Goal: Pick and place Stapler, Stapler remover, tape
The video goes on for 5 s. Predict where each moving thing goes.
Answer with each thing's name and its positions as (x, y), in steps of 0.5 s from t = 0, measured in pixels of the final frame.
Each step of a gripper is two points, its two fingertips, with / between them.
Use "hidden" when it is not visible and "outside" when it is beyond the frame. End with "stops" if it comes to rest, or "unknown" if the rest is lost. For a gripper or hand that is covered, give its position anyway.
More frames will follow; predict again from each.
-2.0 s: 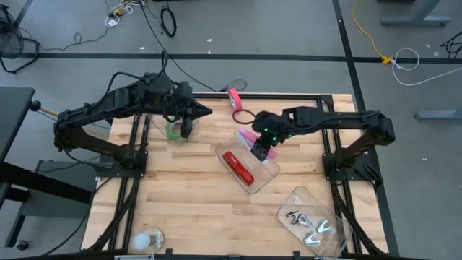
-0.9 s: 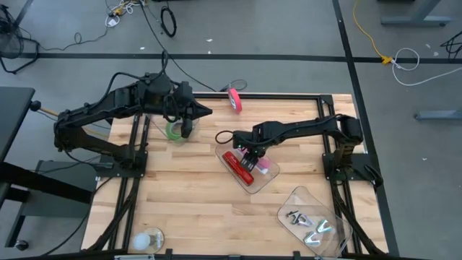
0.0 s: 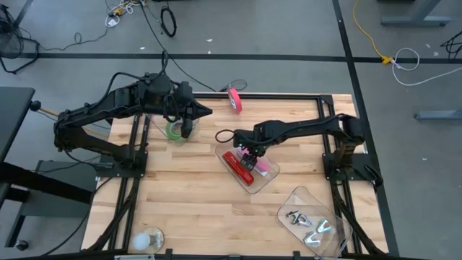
pink tape roll: (235, 100) (235, 100) (235, 100) (235, 100) (235, 100) (235, 100) (235, 100) (235, 100) (234, 100) (232, 95) (228, 83)
robot's left gripper: (212, 112)/(212, 112) (212, 112)/(212, 112) (211, 113)/(212, 113) (199, 112)/(199, 113) (196, 110)/(197, 111) (197, 108)/(197, 109) (196, 106)/(197, 107) stops
robot's right gripper: (249, 160)/(254, 152) (250, 144)/(256, 136) (246, 120)/(253, 114) (244, 108)/(251, 102) (237, 109)/(248, 102) (235, 107)/(246, 101) (234, 106)/(244, 101) (236, 105)/(243, 102) (238, 104)/(241, 103) (236, 100)/(238, 98) (234, 88)/(236, 86)

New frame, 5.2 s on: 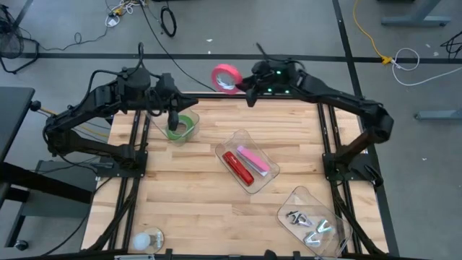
pink tape roll: (227, 79) (234, 82) (232, 92) (231, 98) (231, 104) (231, 105) (231, 105) (231, 106) (230, 107) (217, 99) (198, 98)
robot's left gripper: (198, 101)/(199, 102) (200, 98)/(200, 99) (206, 97)/(207, 102) (216, 97)/(218, 111) (223, 101)/(223, 115) (223, 103)/(223, 112) (223, 104)/(223, 111) (223, 106)/(223, 112) (222, 106)/(222, 112) (210, 100)/(212, 104) (195, 99)/(199, 103)
robot's right gripper: (237, 85)/(239, 82) (248, 90)/(249, 86) (247, 99)/(248, 95) (246, 106)/(246, 101) (246, 111)/(246, 107) (246, 111)/(246, 107) (246, 111)/(246, 107) (246, 111)/(246, 104) (249, 109)/(248, 97) (255, 104)/(254, 92) (255, 104)/(254, 92)

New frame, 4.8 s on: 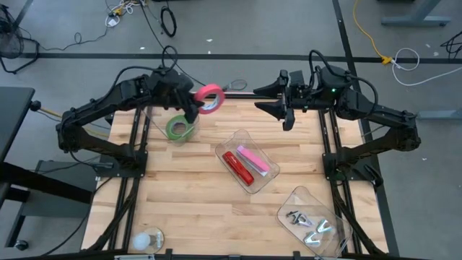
pink tape roll: (209, 99) (183, 95) (168, 98) (166, 110) (167, 114) (167, 114) stops
robot's left gripper: (201, 99)/(204, 103) (176, 97)/(181, 100) (162, 99)/(167, 101) (159, 110)/(163, 113) (160, 112)/(165, 115) (160, 112)/(169, 118) (167, 106)/(176, 111) (185, 91)/(194, 96) (195, 91)/(202, 97) stops
robot's right gripper: (255, 104)/(254, 92) (254, 105)/(253, 93) (252, 107)/(252, 96) (252, 107)/(252, 96) (252, 104)/(252, 93) (252, 104)/(252, 93) (252, 101)/(253, 89) (252, 102)/(254, 90) (252, 102)/(255, 90) (253, 100)/(254, 93) (252, 102)/(252, 101)

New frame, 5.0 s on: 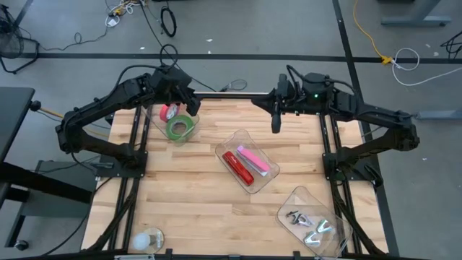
robot's left gripper: (195, 92)/(203, 98) (195, 92)/(203, 98) (195, 91)/(203, 98) (195, 91)/(203, 98) (195, 91)/(203, 98) (195, 91)/(203, 98) (195, 91)/(203, 98) (195, 91)/(203, 98) (195, 91)/(203, 98) (199, 87)/(206, 94) (212, 95)/(217, 105)
robot's right gripper: (252, 102)/(252, 101) (254, 132)/(254, 132) (276, 148)/(276, 148) (286, 147)/(286, 147) (290, 149)/(290, 149) (290, 155)/(290, 155) stops

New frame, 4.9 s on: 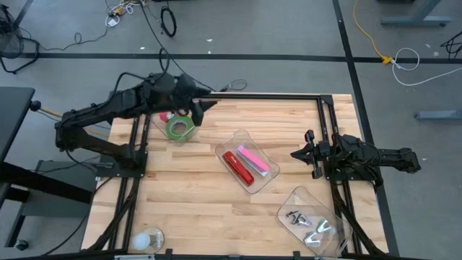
robot's left gripper: (212, 92)/(217, 101) (212, 102)/(216, 113) (196, 113)/(196, 125) (178, 124)/(175, 136) (165, 128)/(162, 141) (162, 128)/(158, 141) (171, 131)/(170, 142) (178, 136)/(178, 146) (181, 144)/(179, 155) (182, 147)/(181, 158) (183, 148)/(181, 159)

